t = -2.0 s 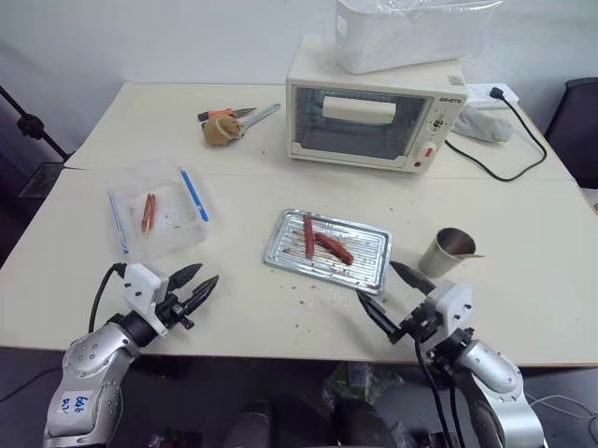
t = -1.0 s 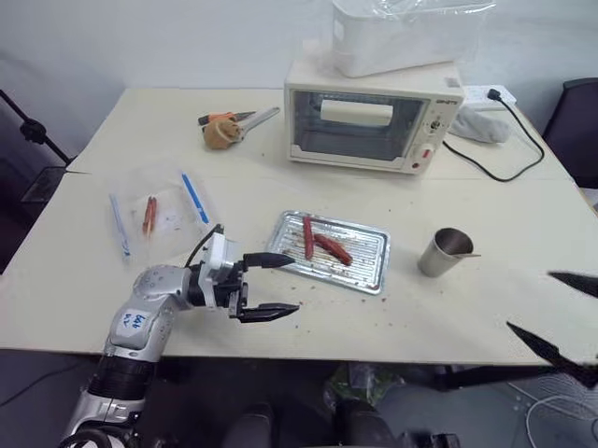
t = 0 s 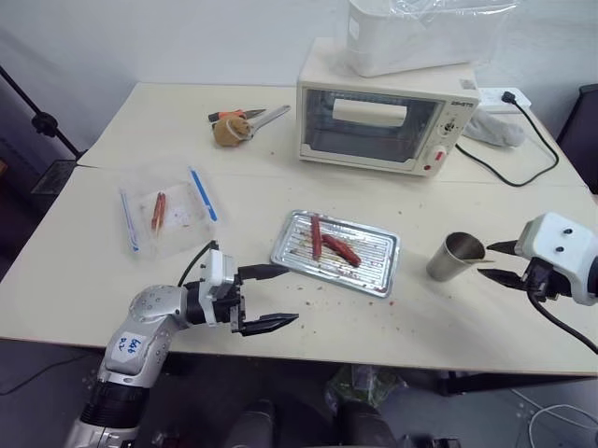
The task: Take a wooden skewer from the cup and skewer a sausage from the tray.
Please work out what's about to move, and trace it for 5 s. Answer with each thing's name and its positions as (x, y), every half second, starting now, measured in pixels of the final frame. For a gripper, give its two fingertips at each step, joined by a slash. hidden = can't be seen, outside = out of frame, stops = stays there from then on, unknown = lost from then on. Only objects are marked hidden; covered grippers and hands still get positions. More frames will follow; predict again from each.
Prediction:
wooden skewer: (465, 262) (465, 262) (463, 258) (472, 253) (470, 259) (469, 260) (470, 257) (470, 261) (468, 260) (465, 256) (479, 236)
wooden skewer: (465, 262) (465, 262) (463, 258) (470, 252) (468, 258) (468, 259) (469, 254) (467, 257) (465, 257) (458, 256) (451, 242)
metal cup: (456, 257) (456, 257) (454, 256) (454, 256) (456, 256) (457, 256) (455, 255) (455, 256) (454, 255) (446, 253) (435, 251)
right gripper: (486, 247)/(477, 270) (468, 246)/(461, 263) (464, 244)/(464, 248) (479, 238)/(481, 244) (481, 242)/(471, 273) (480, 252)/(466, 294) (485, 253)/(468, 295) (483, 254)/(468, 288) (477, 254)/(468, 276) (476, 250)/(476, 256) (512, 223)/(512, 230)

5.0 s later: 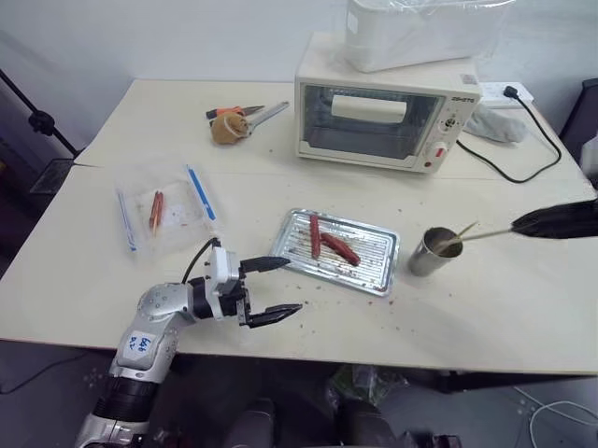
wooden skewer: (479, 236) (415, 243) (346, 261) (318, 264) (304, 260) (218, 260) (220, 256) (224, 254) (232, 255) (264, 271) (271, 281)
wooden skewer: (451, 242) (450, 242) hidden hidden hidden (452, 241) (447, 239) (442, 237) (445, 239) (440, 236) (439, 235)
thick red sausage: (340, 248) (340, 248) (340, 248) (340, 248) (340, 248) (341, 248) (337, 247) (334, 246) (341, 243) (332, 264) (331, 269)
thin red sausage: (315, 236) (315, 236) (315, 236) (315, 236) (315, 236) (316, 236) (312, 235) (309, 235) (291, 234) stops
left gripper: (291, 260)/(303, 306) (296, 253)/(306, 299) (315, 252)/(322, 293) (320, 259)/(322, 277) (292, 262)/(292, 268) (212, 264)/(214, 268) (216, 259)/(219, 262) (220, 254)/(224, 258) (226, 256)/(230, 261) (253, 271)/(255, 277) (259, 279)/(261, 286)
right gripper: (512, 223)/(512, 230) (441, 232)/(441, 239) (376, 251)/(377, 256) (349, 255)/(349, 261) (360, 256)/(356, 276) (390, 287)/(379, 326) (355, 245)/(336, 270) (346, 247)/(336, 261) (354, 242)/(350, 252) (346, 257)/(345, 267) (344, 260)/(343, 271)

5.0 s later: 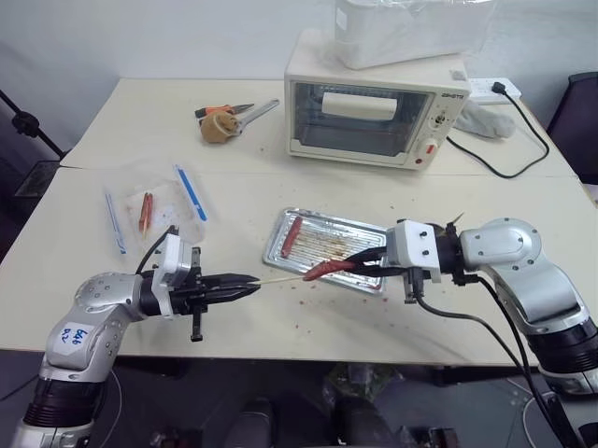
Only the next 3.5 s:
wooden skewer: (271, 281) (271, 281) (282, 274) (293, 273) (297, 273) (270, 254) (160, 182) (163, 207)
thick red sausage: (331, 269) (331, 268) (328, 267) (325, 268) (320, 270) (289, 249) (166, 169) (166, 199)
left gripper: (259, 279)/(261, 286) (259, 279)/(261, 286) (270, 273)/(272, 279) (280, 271)/(282, 278) (284, 271)/(286, 278) (258, 254)/(261, 260) (151, 186)/(157, 186) (145, 187)/(163, 182)
right gripper: (344, 260)/(343, 271) (344, 260)/(343, 271) (340, 259)/(340, 270) (337, 262)/(337, 272) (332, 264)/(332, 274) (349, 246)/(344, 284) (393, 225)/(367, 270) (384, 231)/(357, 279)

